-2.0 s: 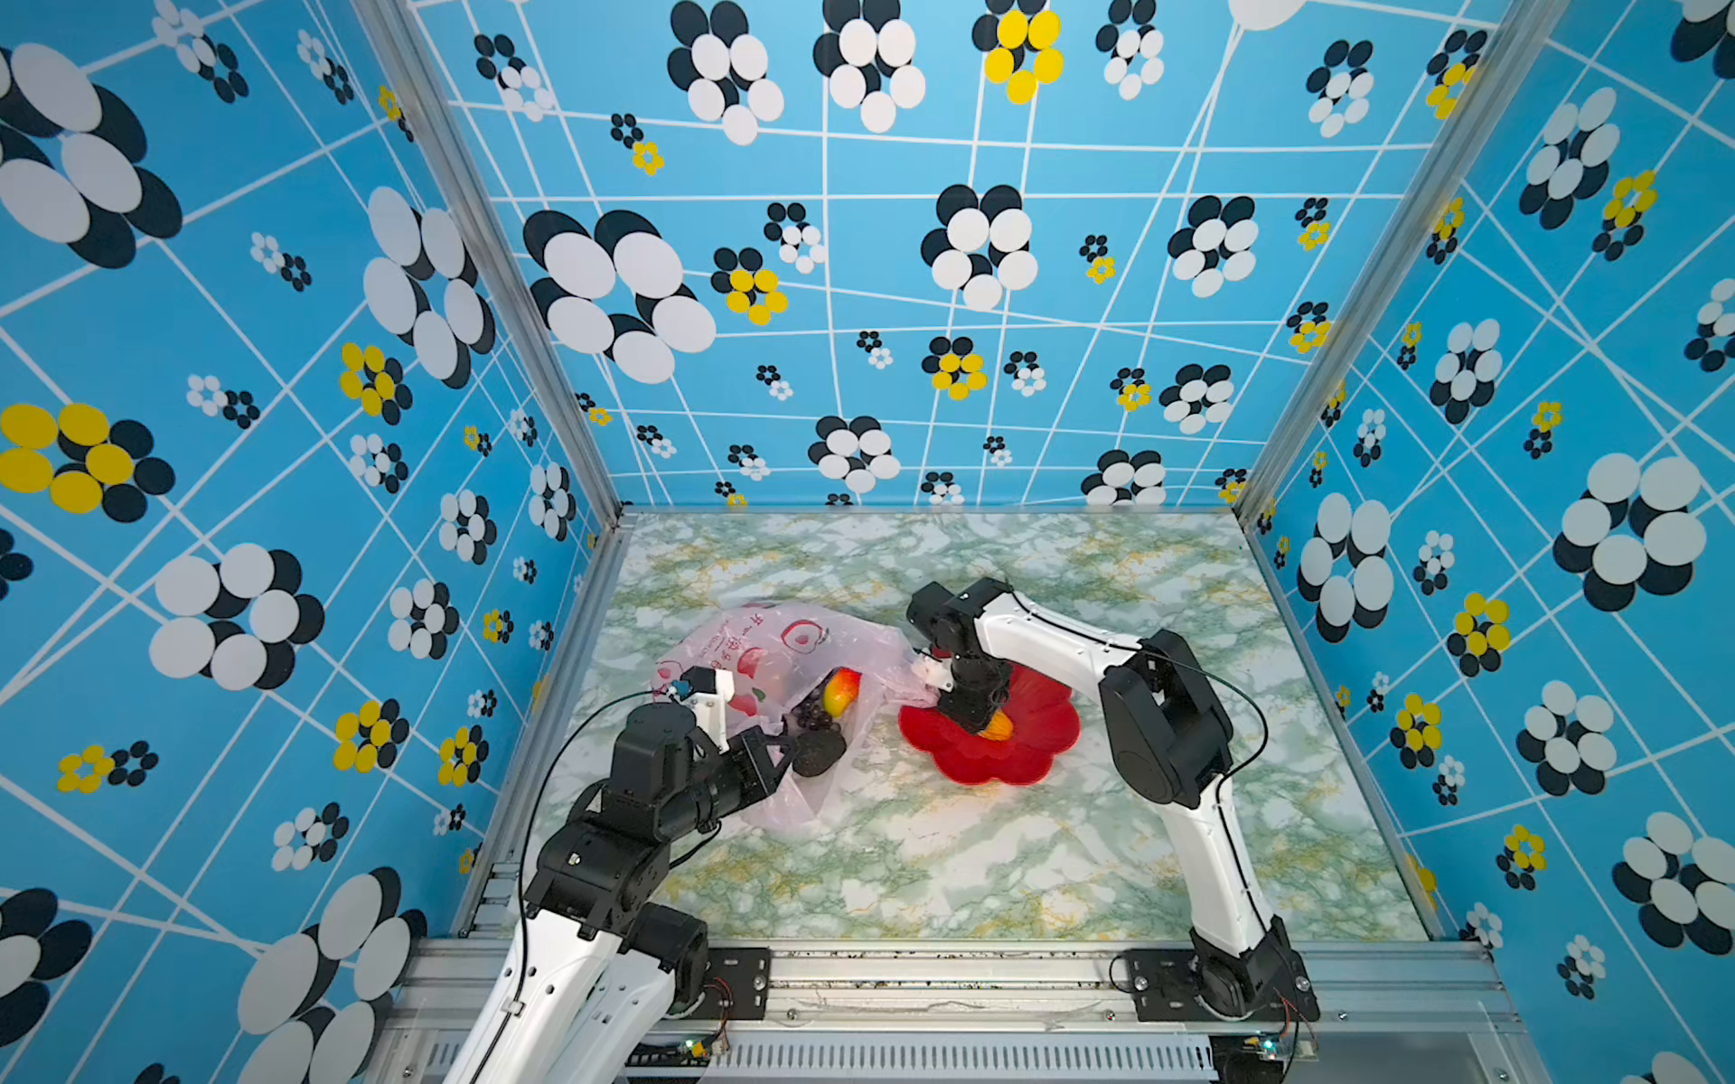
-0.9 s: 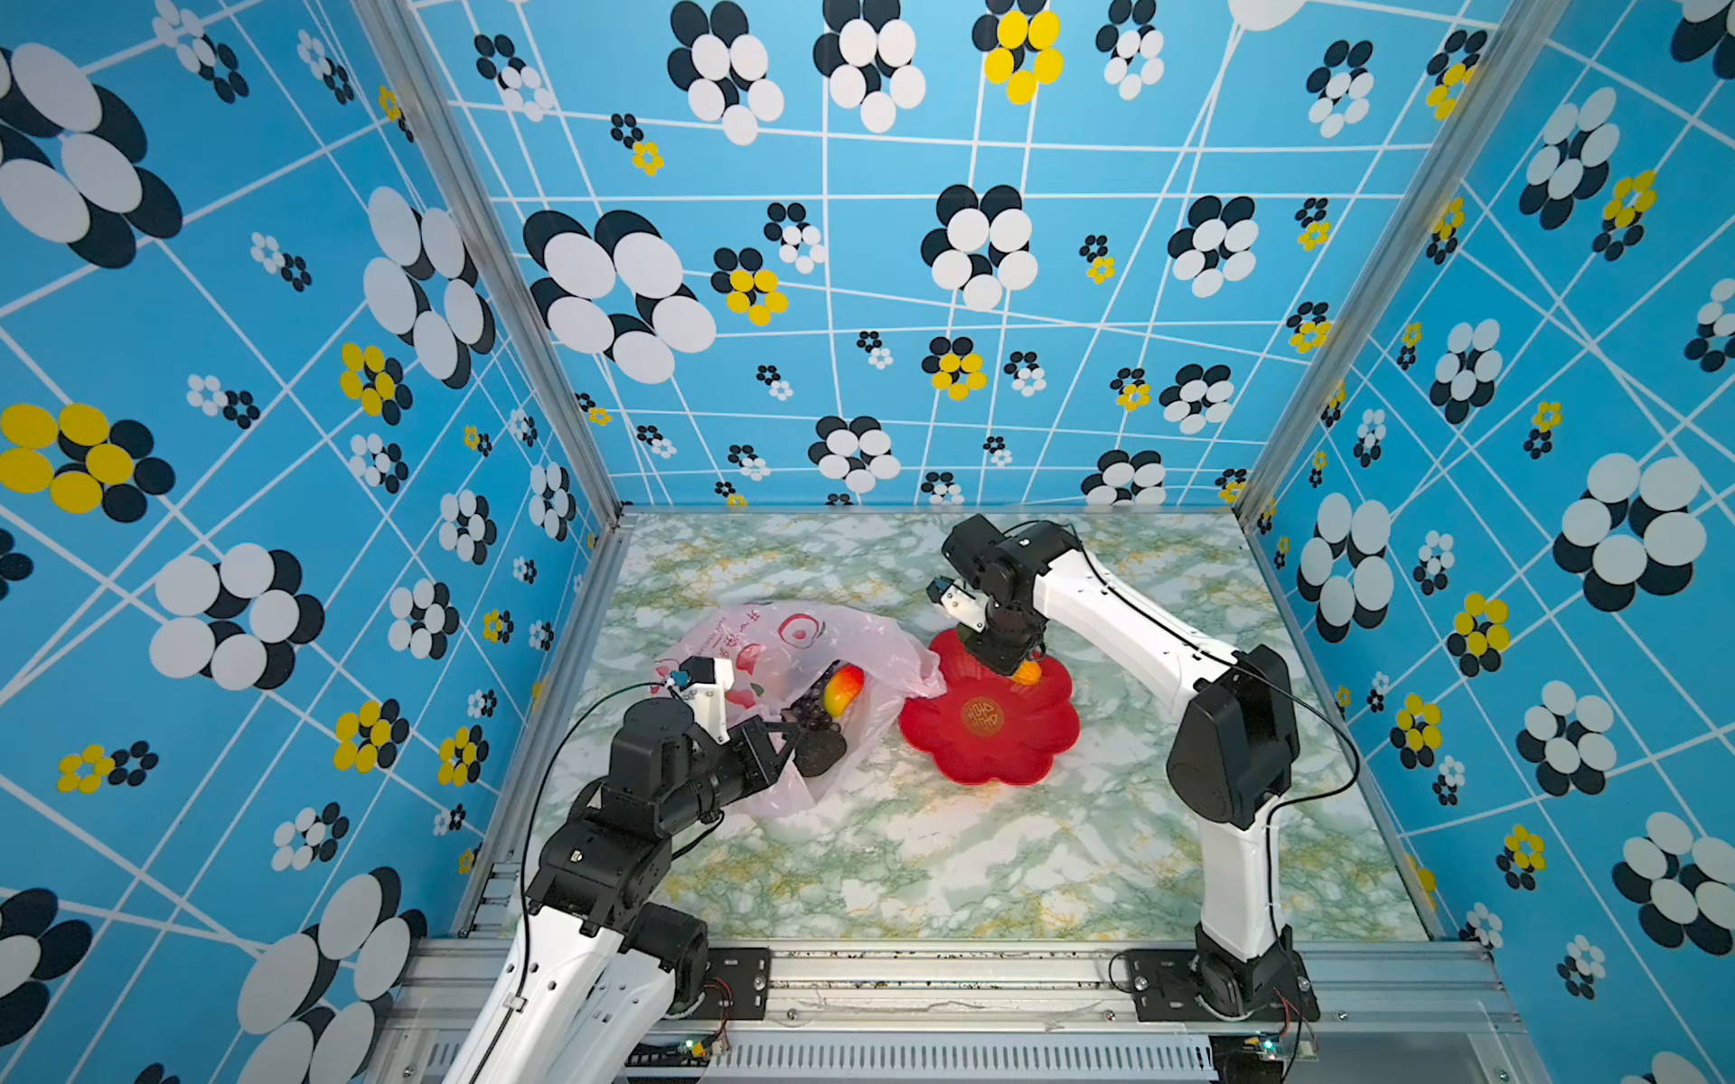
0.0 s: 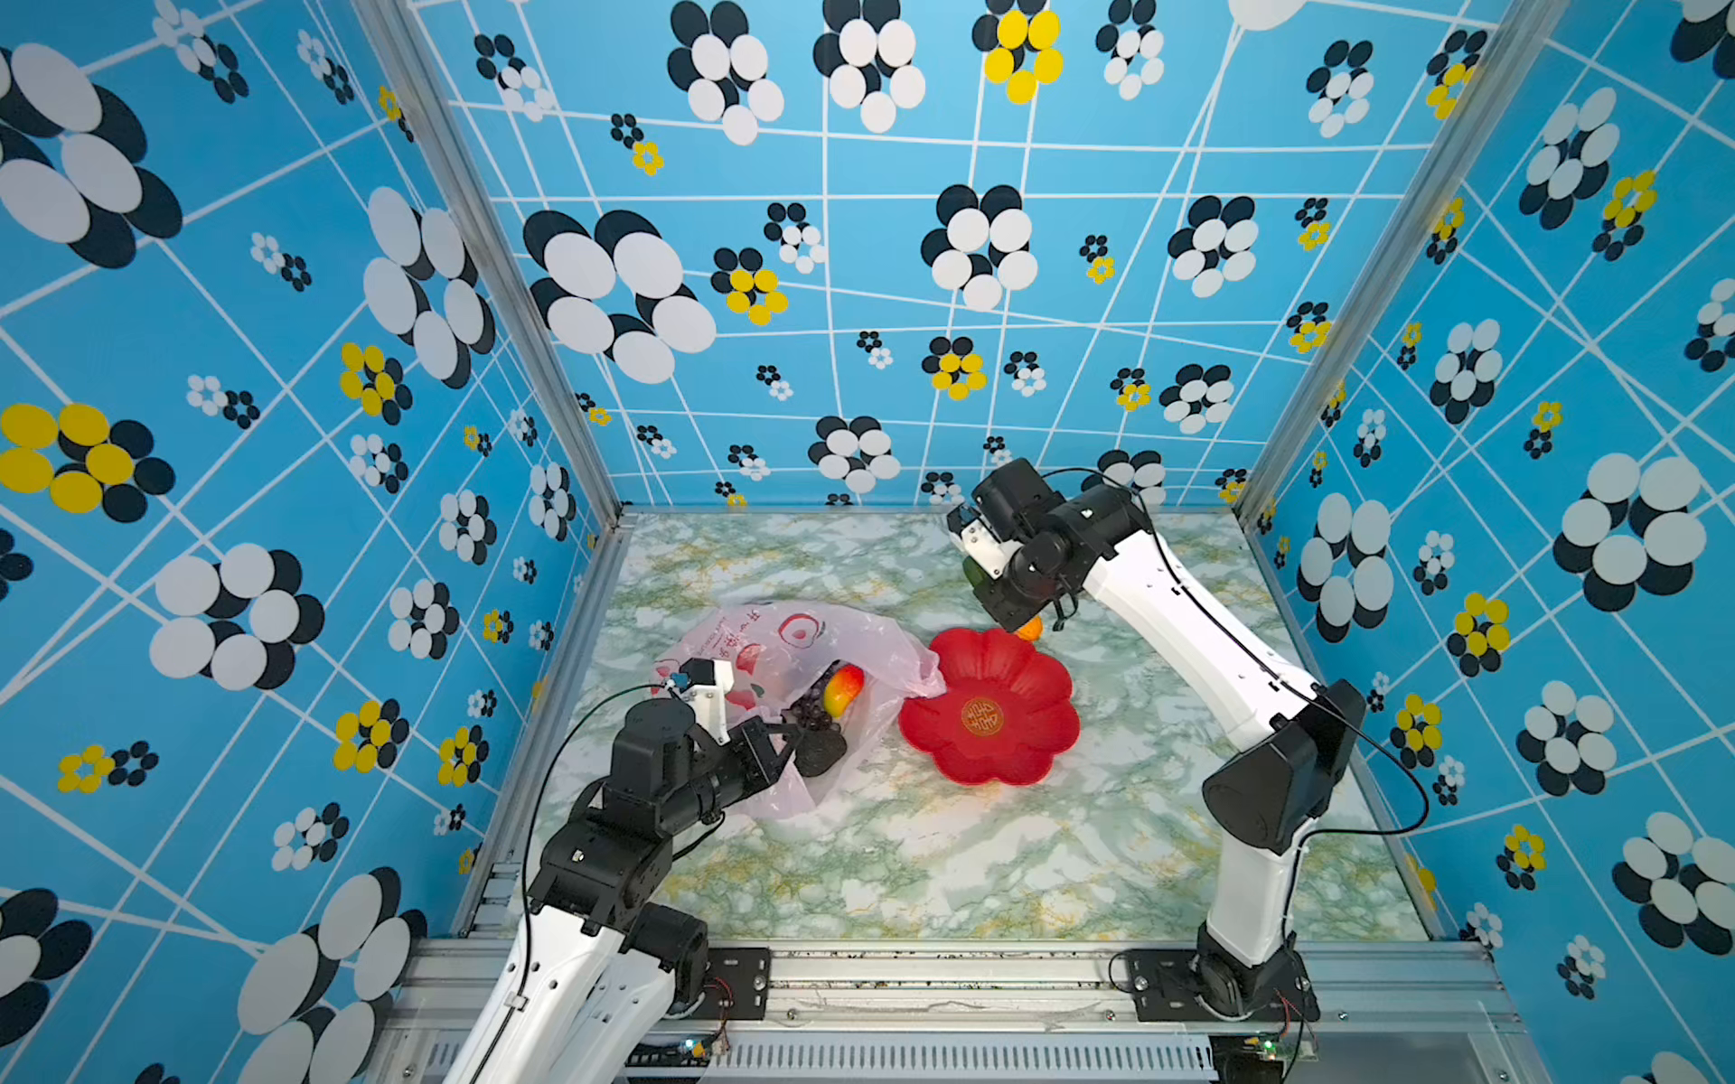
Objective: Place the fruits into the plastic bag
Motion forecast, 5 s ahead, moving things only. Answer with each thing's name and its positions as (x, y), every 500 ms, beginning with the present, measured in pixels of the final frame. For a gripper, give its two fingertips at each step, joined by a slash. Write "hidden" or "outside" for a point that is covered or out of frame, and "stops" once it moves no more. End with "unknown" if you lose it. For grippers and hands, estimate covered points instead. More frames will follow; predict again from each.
green and orange papaya: (1006, 604) (984, 561) (942, 571) (901, 580) (863, 596) (838, 638) (819, 677) (820, 702) (826, 730) (821, 751) (792, 734)
robot's left gripper: (799, 731)/(799, 730) (799, 731)/(799, 730) (797, 730)/(798, 729) (786, 735)/(787, 734) (781, 741)/(782, 741) (776, 745)/(777, 745) (775, 746)/(776, 746) (774, 752)/(776, 752) (773, 766)/(774, 765) stops
robot's right gripper: (994, 612)/(1013, 596) (970, 574)/(993, 564) (941, 533)/(961, 537) (890, 542)/(905, 556) (838, 602)/(855, 615) (810, 645)/(828, 657) (792, 681)/(811, 694) (799, 710)/(819, 723) (807, 740)/(827, 752) (797, 768)/(818, 778) (759, 748)/(780, 757)

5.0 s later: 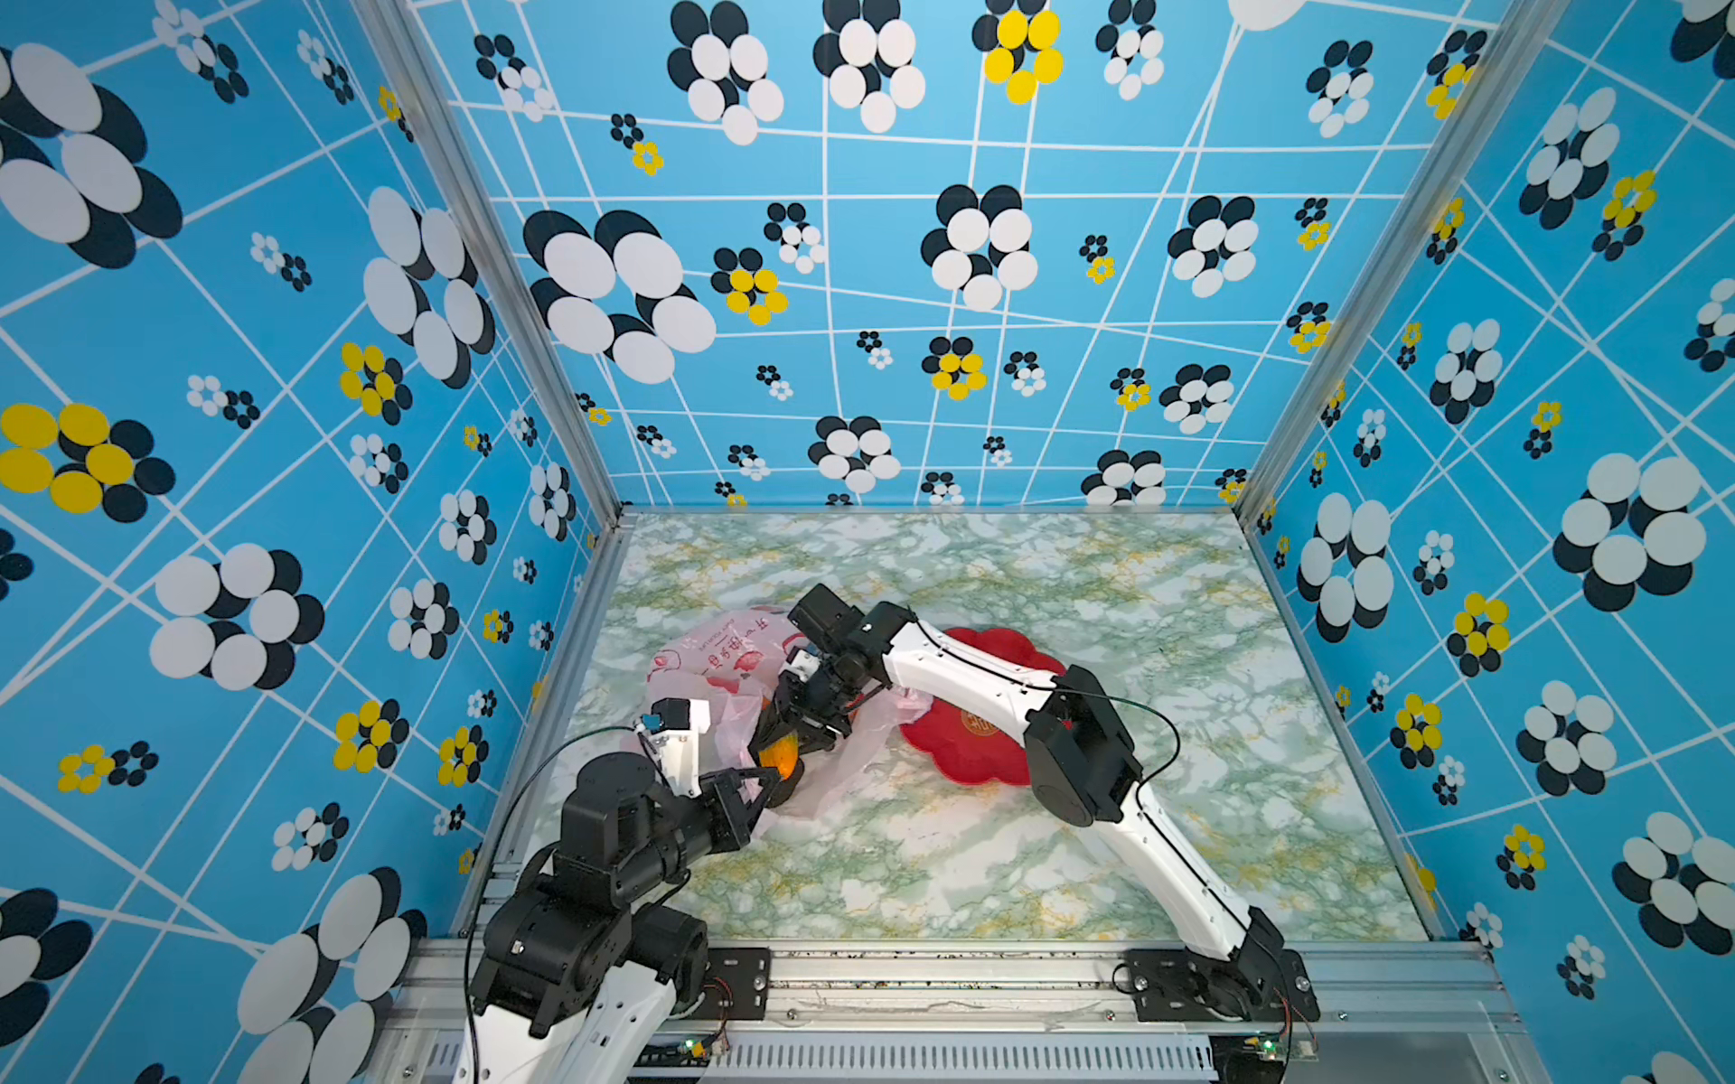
green and orange papaya: (792, 734) (775, 702) (777, 675) (782, 656) (789, 642) (792, 637) stops
robot's right gripper: (759, 748)/(780, 757) (742, 711)/(762, 720) (745, 651)/(763, 661) (772, 607)/(787, 621) (781, 600)/(796, 615) (780, 590)/(801, 610) (772, 581)/(816, 618) (776, 595)/(822, 632) (762, 622)/(811, 660) (780, 682)/(843, 707) (849, 702)/(918, 682)

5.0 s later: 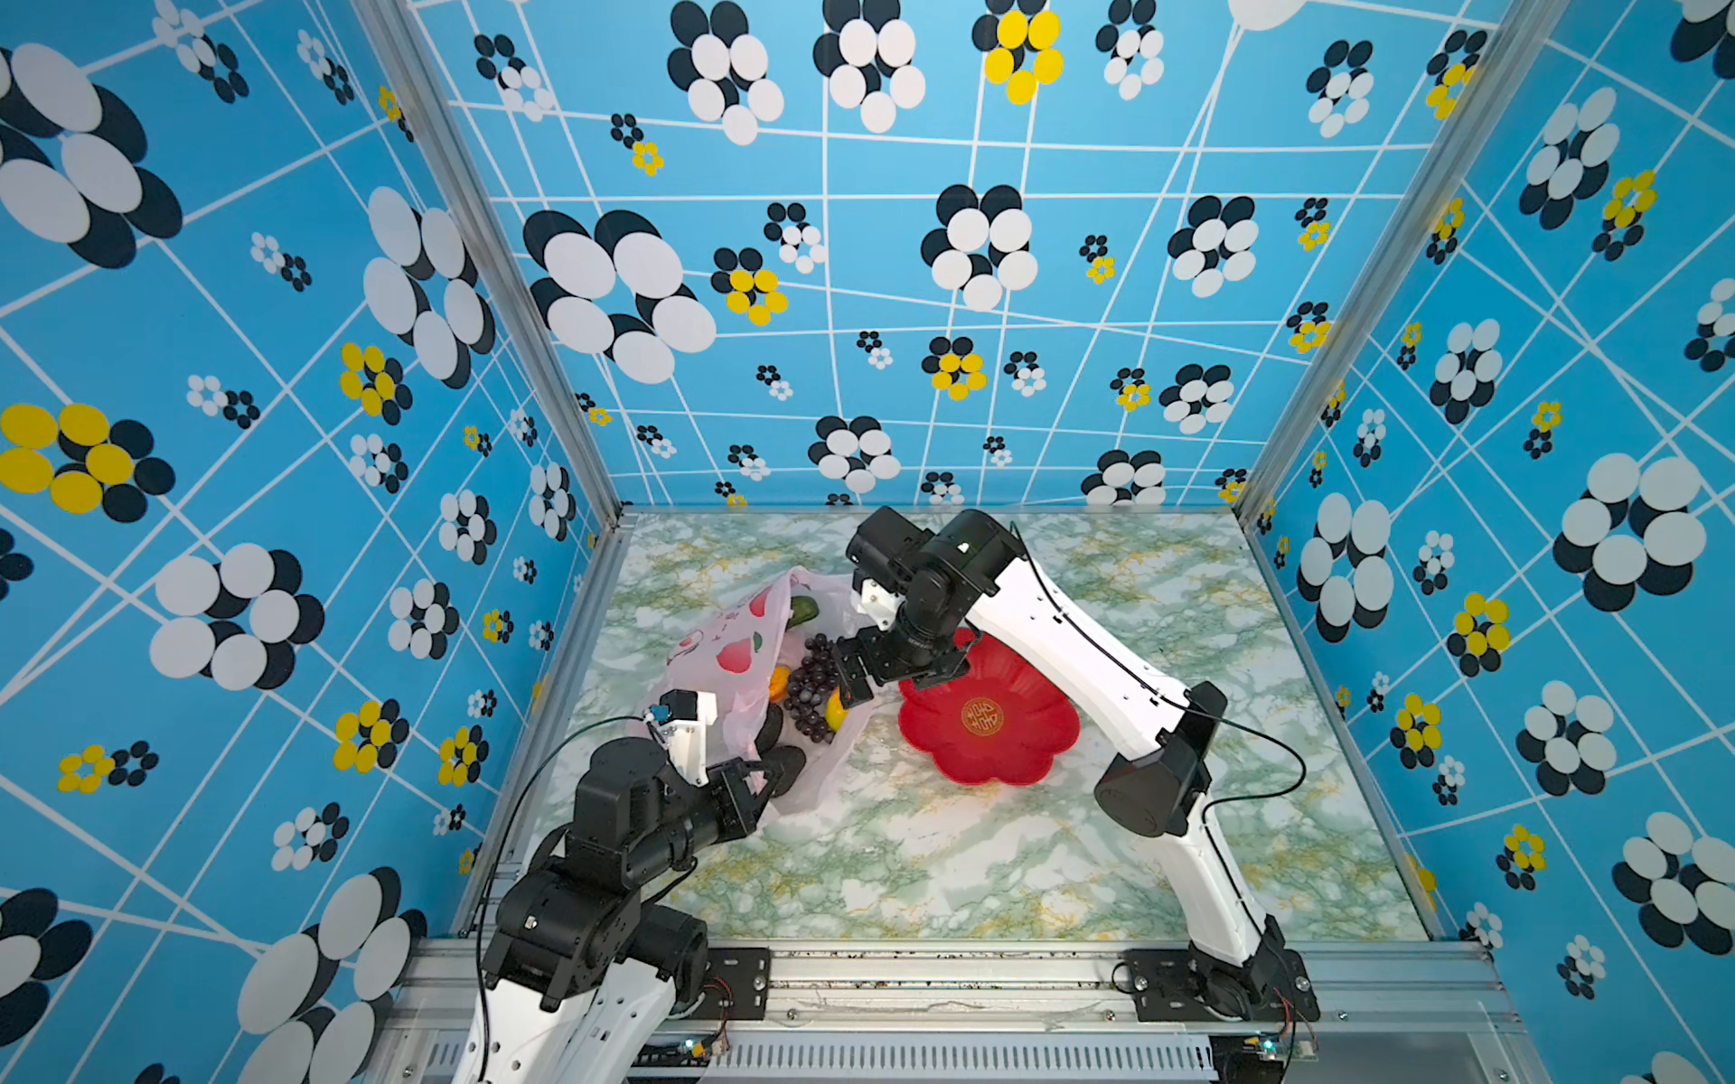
green and orange papaya: (794, 626) (794, 626) (794, 626) (794, 626) (797, 626) (797, 626) (783, 630) (781, 655) (797, 641) (838, 580) (877, 596)
pink plastic bag: (778, 680) (778, 680) (778, 680) (778, 680) (778, 678) (778, 677) (773, 668) (768, 675) (779, 652) (827, 583) (866, 593)
red and yellow mango: (840, 702) (840, 702) (840, 702) (840, 702) (838, 702) (840, 702) (792, 696) (773, 703) hidden (816, 585) (855, 617)
robot's left gripper: (781, 767)/(782, 767) (782, 763)/(782, 763) (782, 763)/(782, 762) (781, 764)/(782, 764) (779, 767)/(780, 767) (779, 767)/(780, 767) (768, 734)/(769, 733) (737, 620)/(739, 620) (712, 560)/(714, 559) (748, 528)/(750, 527) (799, 532)/(799, 531)
robot's right gripper: (846, 703)/(916, 686) (887, 652)/(955, 615) (880, 641)/(939, 617) (874, 641)/(923, 624) (881, 628)/(904, 622) (890, 625)/(892, 625) (864, 596)/(866, 596) (817, 526)/(818, 527) (809, 472)/(810, 473) (896, 398)/(896, 399) (916, 449)/(917, 450)

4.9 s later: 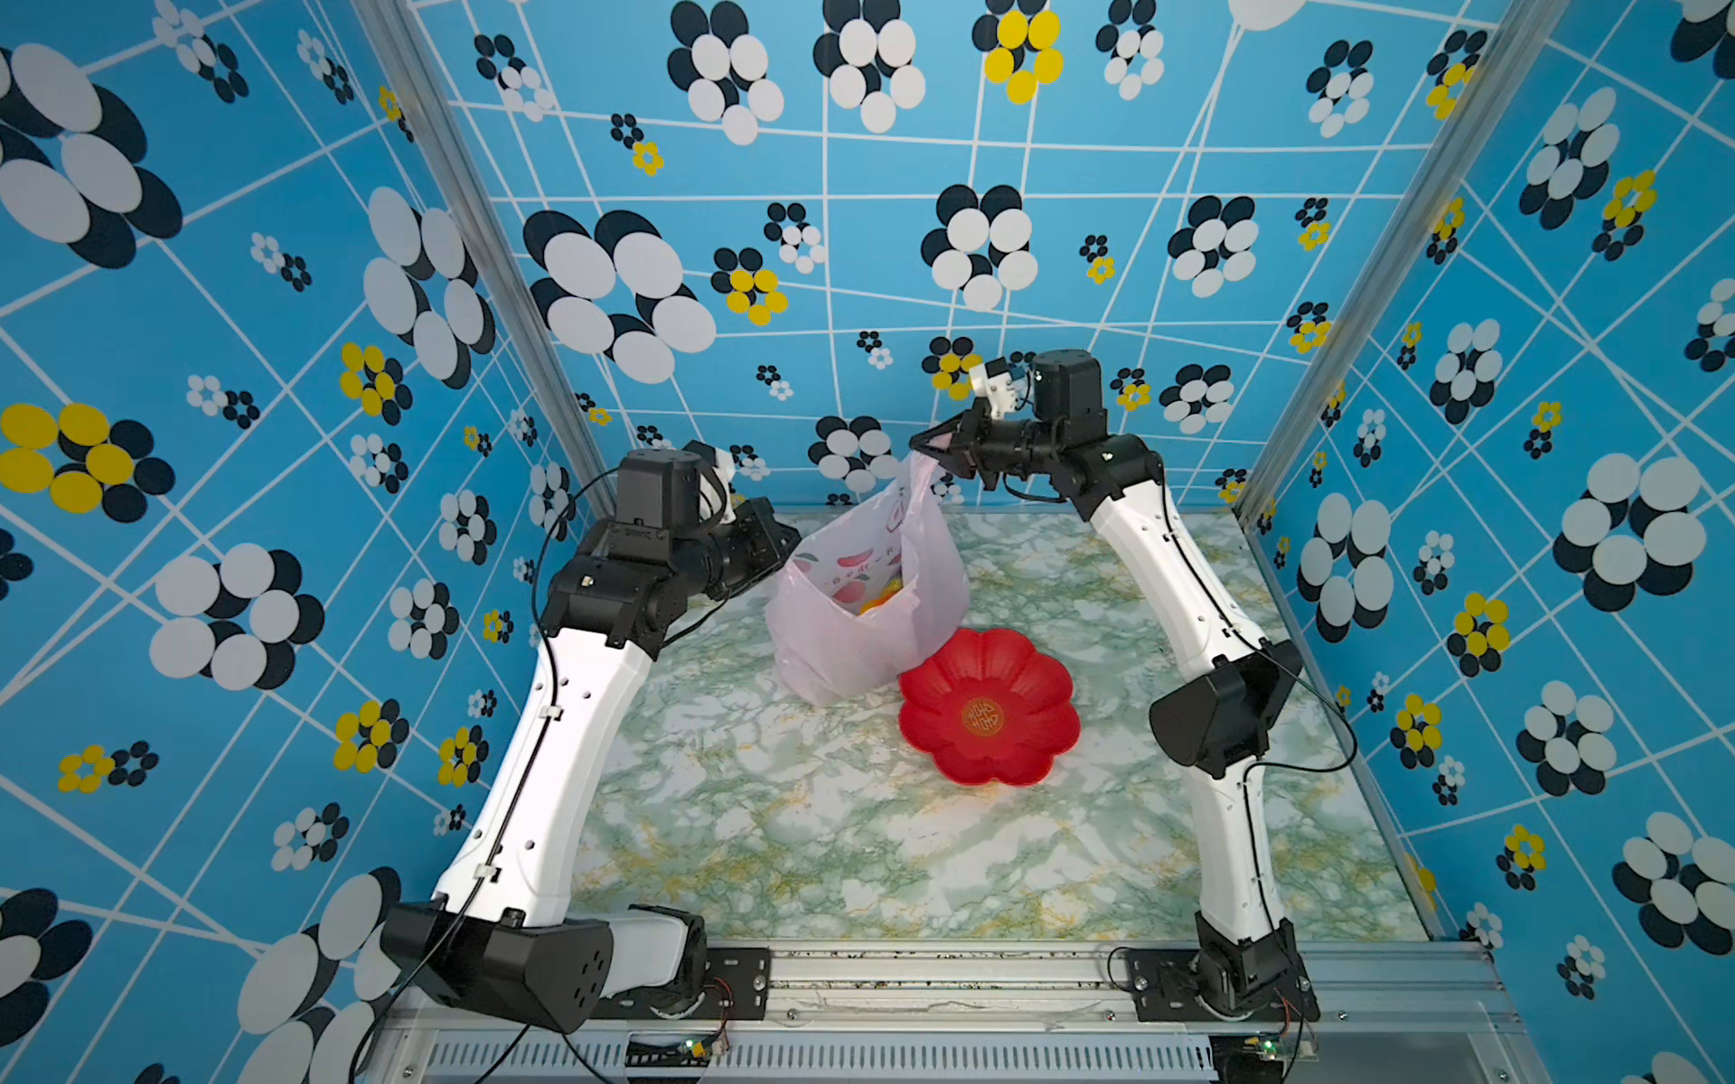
robot's left gripper: (796, 535)/(798, 534) (804, 526)/(810, 521) (791, 530)/(827, 504) (765, 541)/(824, 508) (647, 569)/(730, 542) (593, 621)/(685, 593) (596, 680)/(683, 653) (600, 679)/(680, 651) (605, 684)/(681, 657) (643, 672)/(711, 655) (675, 652)/(740, 643)
robot's right gripper: (912, 441)/(912, 442) (924, 437)/(931, 449) (925, 426)/(954, 464) (959, 457)/(1008, 491) (1048, 463)/(1114, 488) (1122, 539)/(1199, 546) (1097, 579)/(1174, 575) (1118, 608)/(1188, 610) (1131, 634)/(1198, 640) (1122, 641)/(1186, 646) (1116, 640)/(1179, 643)

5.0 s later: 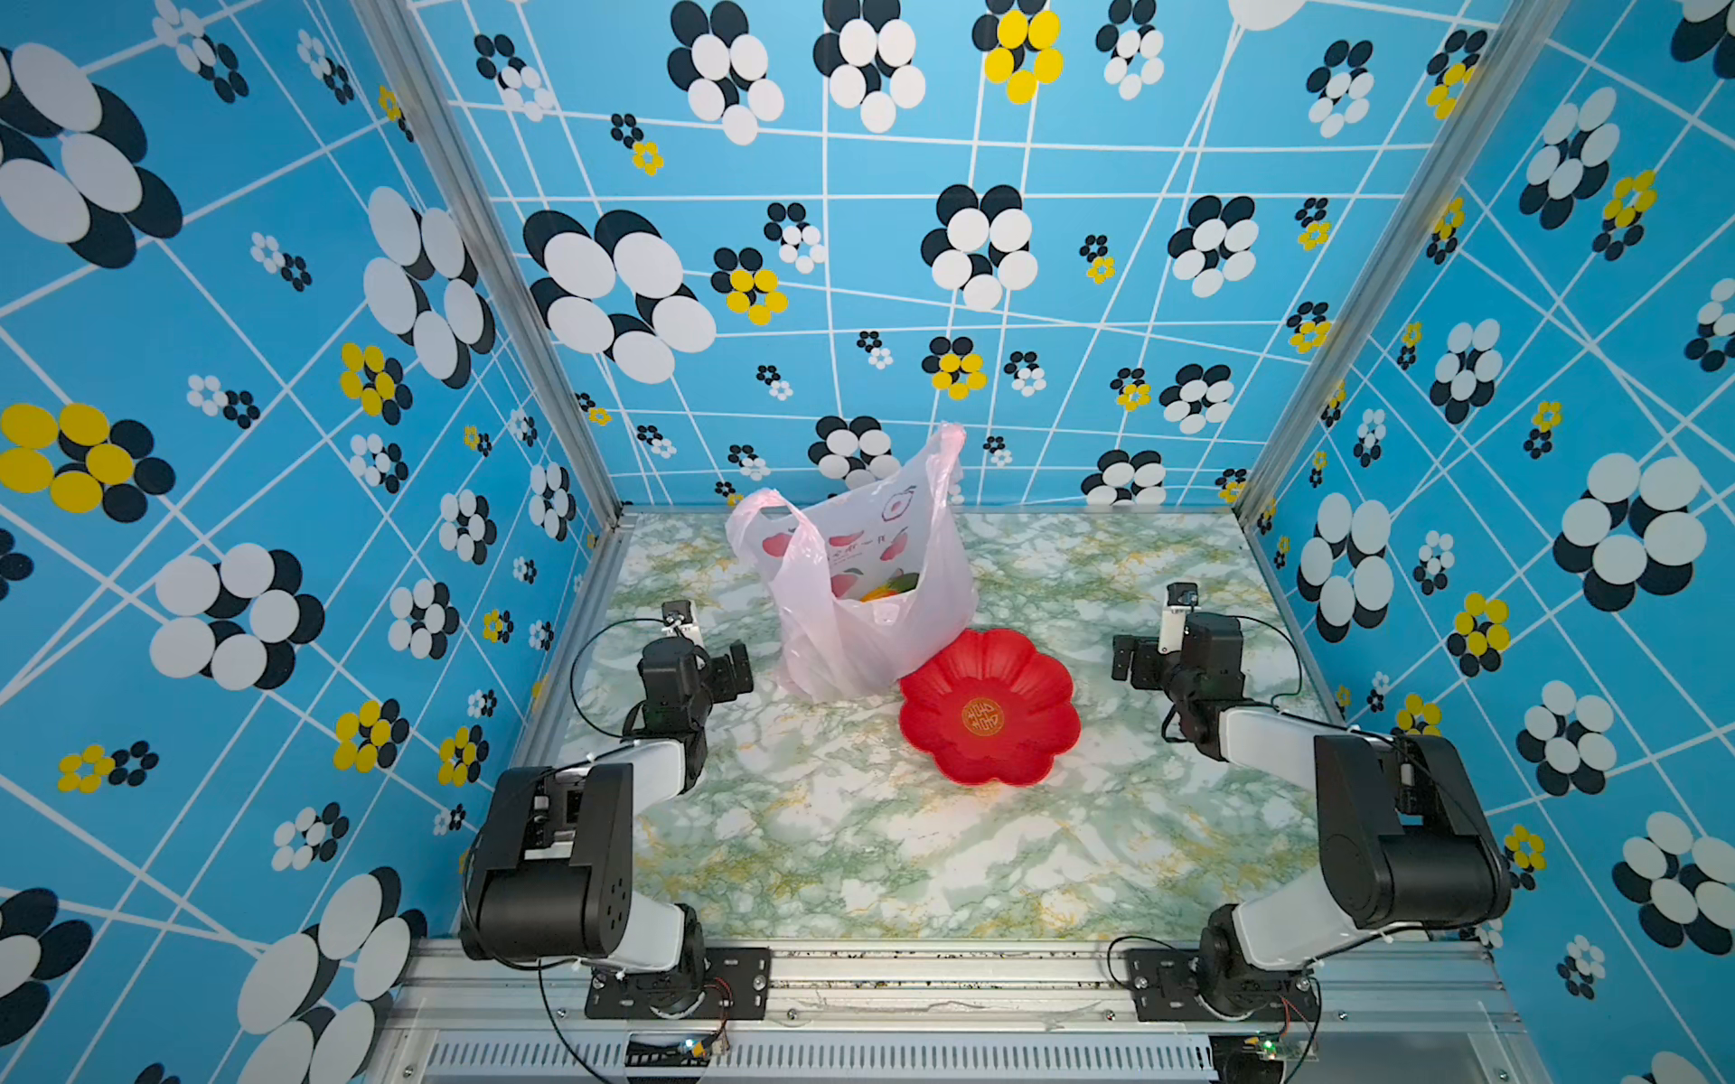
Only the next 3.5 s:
robot's right gripper: (1116, 640)/(1179, 643) (1115, 636)/(1178, 639) (1116, 645)/(1179, 648) (1132, 664)/(1197, 671) (1140, 657)/(1205, 666) (1133, 645)/(1197, 653) stops

